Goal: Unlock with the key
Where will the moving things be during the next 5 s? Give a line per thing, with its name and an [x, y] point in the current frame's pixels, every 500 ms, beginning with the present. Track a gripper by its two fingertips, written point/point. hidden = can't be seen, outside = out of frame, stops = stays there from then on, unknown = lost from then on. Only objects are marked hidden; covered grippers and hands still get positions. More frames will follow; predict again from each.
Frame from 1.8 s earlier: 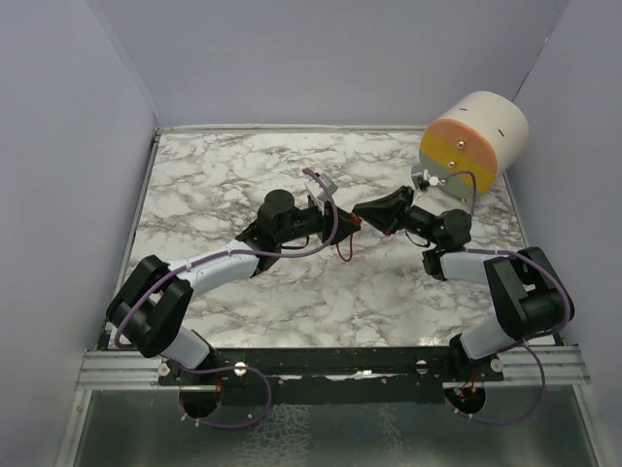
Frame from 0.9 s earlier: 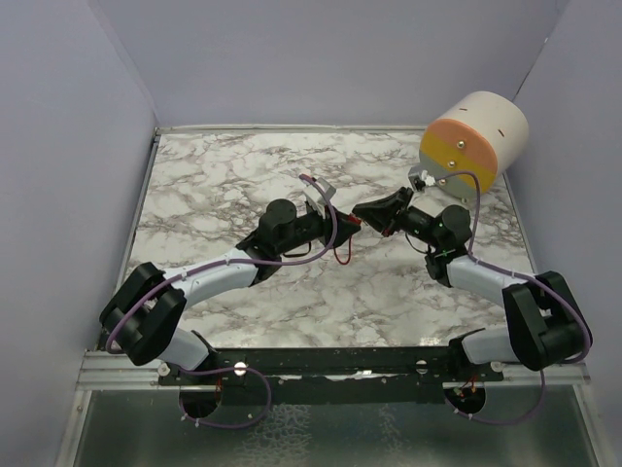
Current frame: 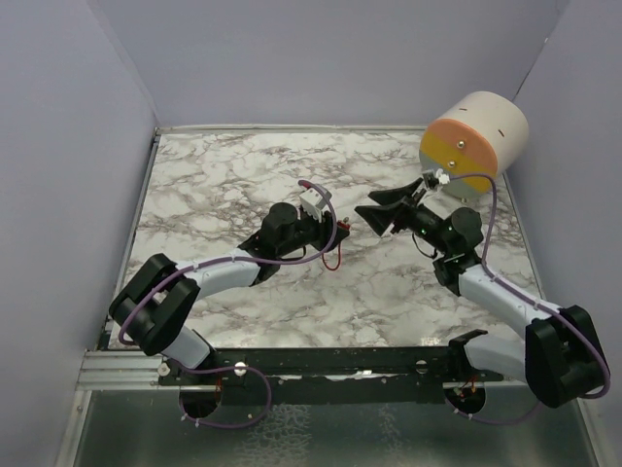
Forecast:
red cable padlock: [336, 243] [335, 242] [343, 240] [345, 238] [345, 237] [346, 237] [349, 240] [348, 234] [348, 231] stops
robot's left gripper: [341, 225]/[348, 231] [340, 226]/[348, 232] [348, 222]/[356, 229] [347, 224]/[354, 232] [351, 229]/[356, 239] [351, 229]/[356, 239] [333, 219]/[345, 236] [329, 230]/[339, 242] [340, 238]/[347, 249] [349, 236]/[349, 237] [348, 234]/[349, 234]
robot's right gripper: [358, 205]/[370, 193] [349, 208]/[363, 205] [346, 218]/[358, 218] [348, 225]/[355, 225] [348, 231]/[354, 232] [349, 233]/[353, 233] [354, 232]/[357, 233] [356, 225]/[359, 227] stops

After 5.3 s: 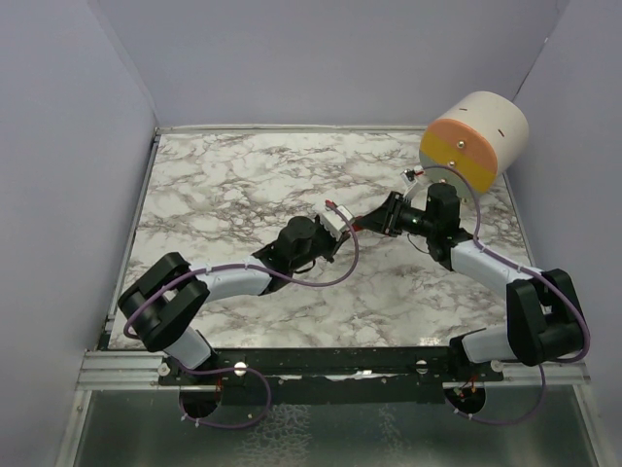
red cable padlock: [351, 230] [351, 229] [350, 227] [351, 223] [353, 219] [354, 221] [356, 224] [356, 223] [360, 221] [364, 220] [365, 220]
robot's left gripper: [347, 232]/[348, 233] [347, 231]/[348, 232] [346, 228]/[347, 229] [346, 228]/[347, 228] [353, 226]/[353, 227] [358, 233]/[359, 233] [358, 232]/[358, 232] [357, 231]/[358, 232] [365, 228]/[366, 228] stops
robot's right gripper: [357, 222]/[360, 222] [356, 223]/[359, 223] [356, 222]/[359, 222] [356, 220]/[359, 221] [353, 224]/[358, 225] [355, 217]/[361, 220] [360, 205]/[369, 209] [360, 205]/[369, 209] [358, 209]/[367, 213] stops

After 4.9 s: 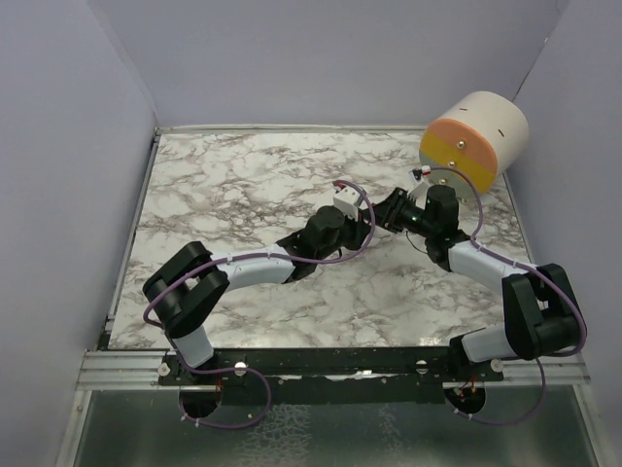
red cable padlock: [365, 220] [362, 223] [358, 225] [356, 225] [357, 225] [361, 221] [361, 222] [353, 223] [353, 221] [356, 219] [361, 219]
robot's left gripper: [370, 226]/[370, 227] [364, 228]/[365, 228] [358, 230]/[359, 230] [358, 230]/[359, 230] [356, 230]/[356, 230] [363, 225]/[364, 225] [363, 227]/[364, 227] [355, 232]/[356, 232] [353, 234]/[353, 234] [358, 231]/[359, 232] [362, 235]/[363, 235]

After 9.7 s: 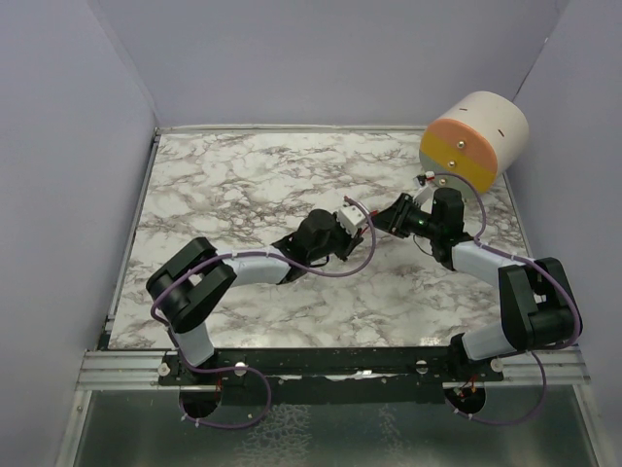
robot's left gripper: [361, 236]/[363, 238] [360, 235]/[361, 236] [359, 225]/[360, 226] [356, 216]/[357, 217] [355, 230]/[356, 231] [363, 239]/[364, 240] [364, 237]/[365, 238] [364, 235]/[365, 235] [360, 223]/[361, 224] [348, 225]/[362, 240] [355, 217]/[372, 248]

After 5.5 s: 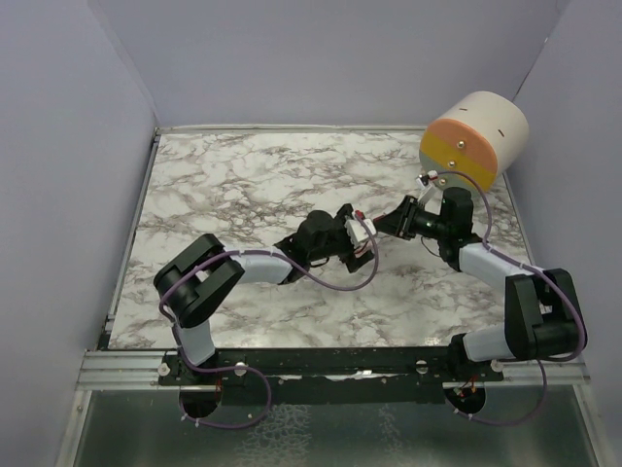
robot's left gripper: [362, 224]/[375, 255] [364, 217]/[377, 243] [367, 226]/[373, 236] [369, 229]/[370, 232] [364, 223]/[371, 236] [366, 228]/[368, 232] [364, 228]/[365, 230] [363, 228]/[365, 230] [352, 227]/[362, 244] [340, 224]/[354, 243] [301, 221]/[322, 235]

